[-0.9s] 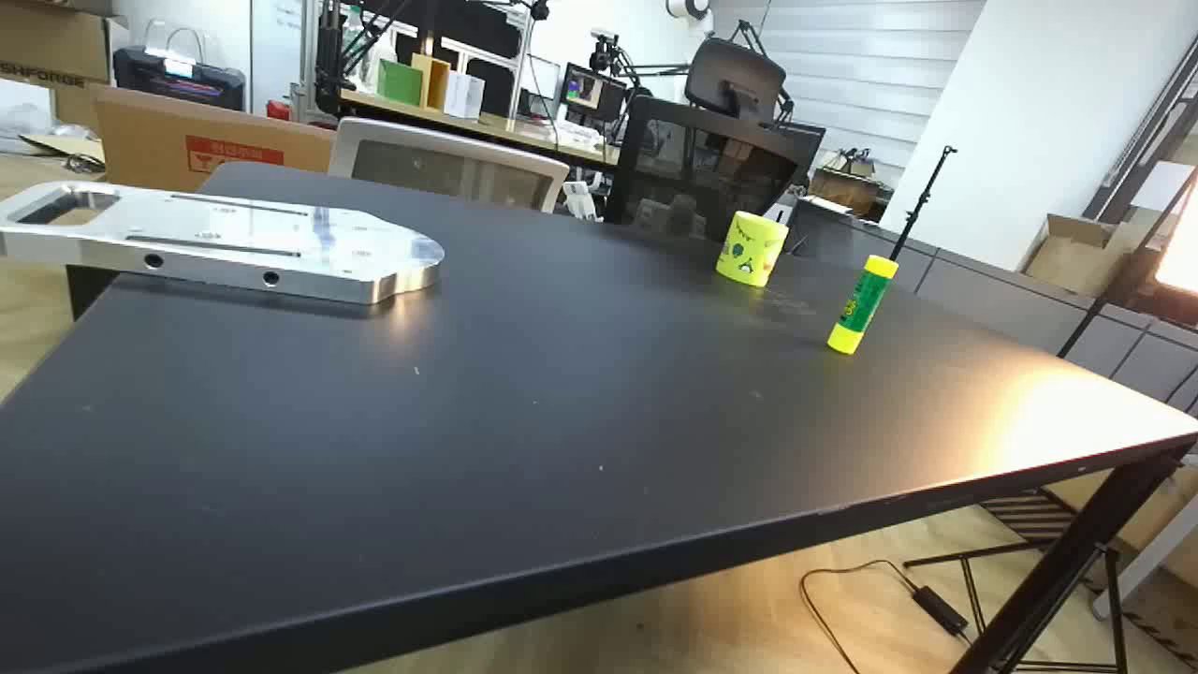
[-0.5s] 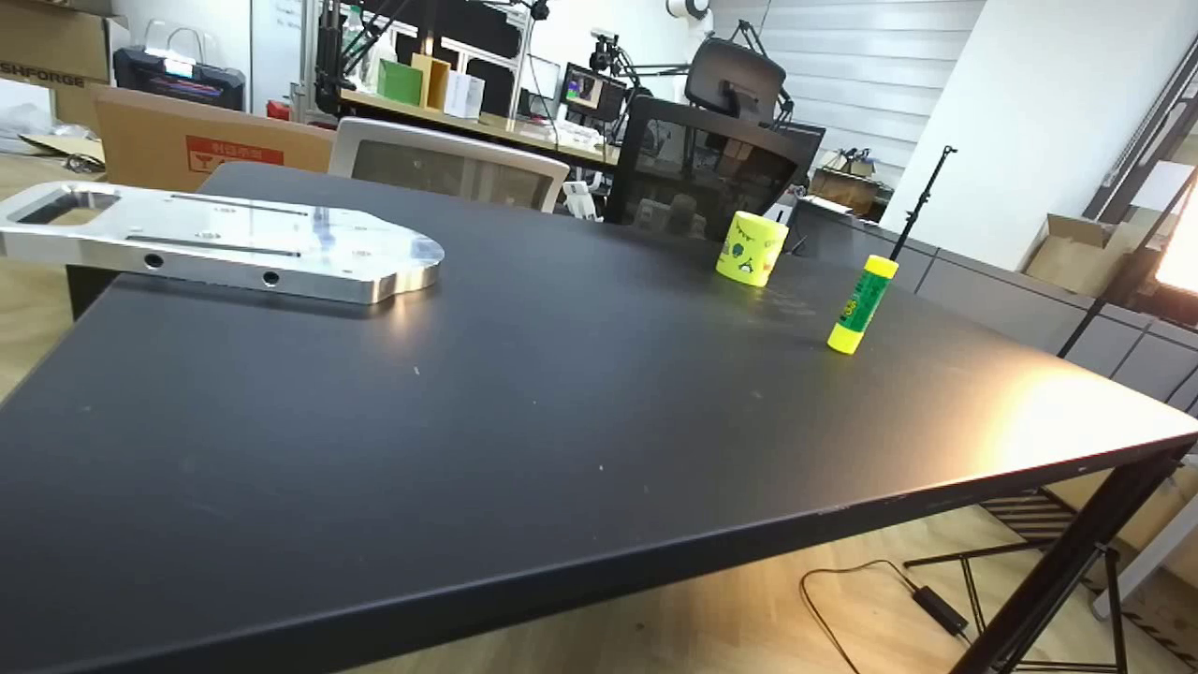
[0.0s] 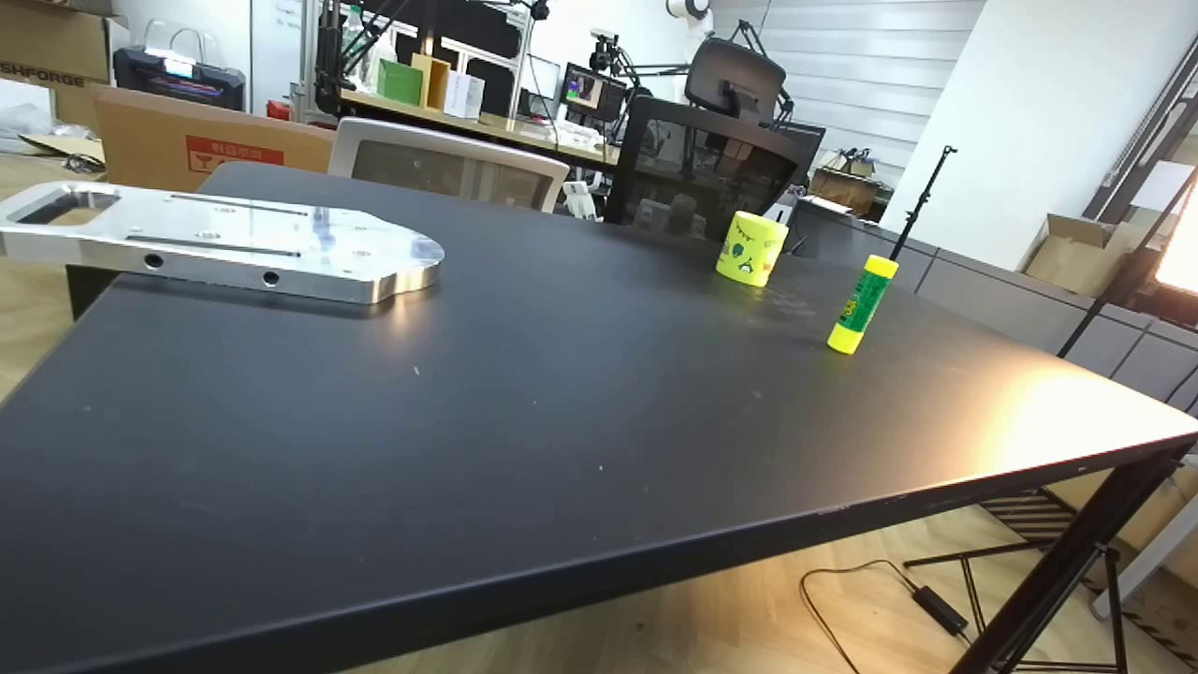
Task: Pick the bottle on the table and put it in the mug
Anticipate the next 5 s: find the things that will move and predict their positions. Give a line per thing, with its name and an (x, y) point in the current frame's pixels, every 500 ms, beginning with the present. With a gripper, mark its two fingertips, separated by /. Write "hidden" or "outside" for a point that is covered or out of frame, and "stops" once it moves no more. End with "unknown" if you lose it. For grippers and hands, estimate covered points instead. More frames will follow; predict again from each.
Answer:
black two-finger robot gripper: outside outside outside (1144, 124)/(1183, 131) (1144, 124)/(1183, 131) (1067, 130)/(1106, 138) (1004, 158)/(1042, 169) (956, 196)/(989, 212) (907, 235)/(937, 254) (878, 255)/(903, 277) (876, 267)/(895, 285)

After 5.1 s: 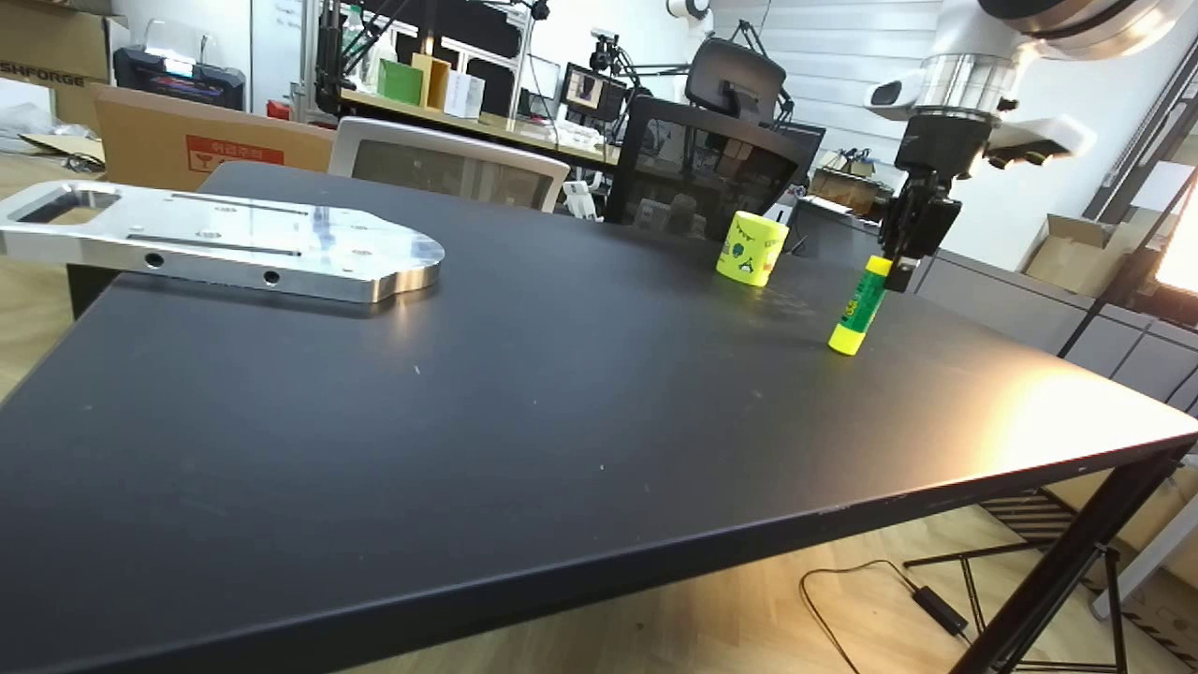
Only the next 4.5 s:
green and yellow glue bottle: (861, 307) (859, 253) (850, 189) (840, 177) (822, 182) (803, 186) (782, 199) (768, 218) (764, 232) (760, 243)
black two-finger robot gripper: (878, 270)/(895, 286) (875, 220)/(891, 235) (869, 157)/(881, 172) (859, 147)/(870, 162) (840, 152)/(850, 166) (822, 158)/(830, 170) (801, 171)/(809, 182) (786, 188)/(797, 200) (784, 188)/(797, 200) (786, 176)/(801, 187)

